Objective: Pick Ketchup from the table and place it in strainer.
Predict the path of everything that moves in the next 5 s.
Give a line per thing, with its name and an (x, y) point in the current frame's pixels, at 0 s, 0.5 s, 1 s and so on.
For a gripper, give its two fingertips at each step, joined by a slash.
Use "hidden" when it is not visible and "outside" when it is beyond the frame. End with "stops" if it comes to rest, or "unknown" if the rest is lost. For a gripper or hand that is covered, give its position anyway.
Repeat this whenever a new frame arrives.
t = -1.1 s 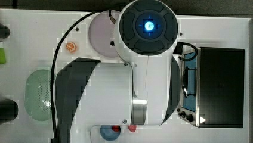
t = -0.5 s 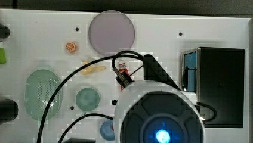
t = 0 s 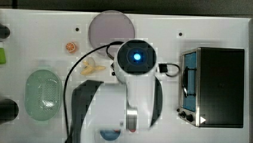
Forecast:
red ketchup bottle: hidden hidden (125, 77) (125, 77) (126, 77) (125, 76) (122, 76) (108, 77) (77, 81) (52, 84) (44, 89)
gripper: (139, 88)/(121, 72) (137, 85)/(118, 83) (139, 78)/(121, 80) (138, 83)/(122, 85) (134, 89)/(122, 90) (137, 82)/(124, 84) (139, 87)/(124, 89) (118, 86)/(101, 89) (82, 91)/(66, 94) (52, 94)/(36, 95) (45, 103)/(30, 102)

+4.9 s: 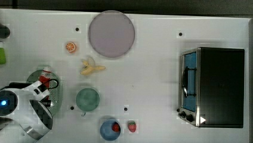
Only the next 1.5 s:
red ketchup bottle: (43, 88) (46, 90) (47, 93) (47, 94)
gripper: (46, 102)/(31, 102) (47, 104)/(31, 103) (48, 99)/(29, 95) (50, 86)/(28, 76)

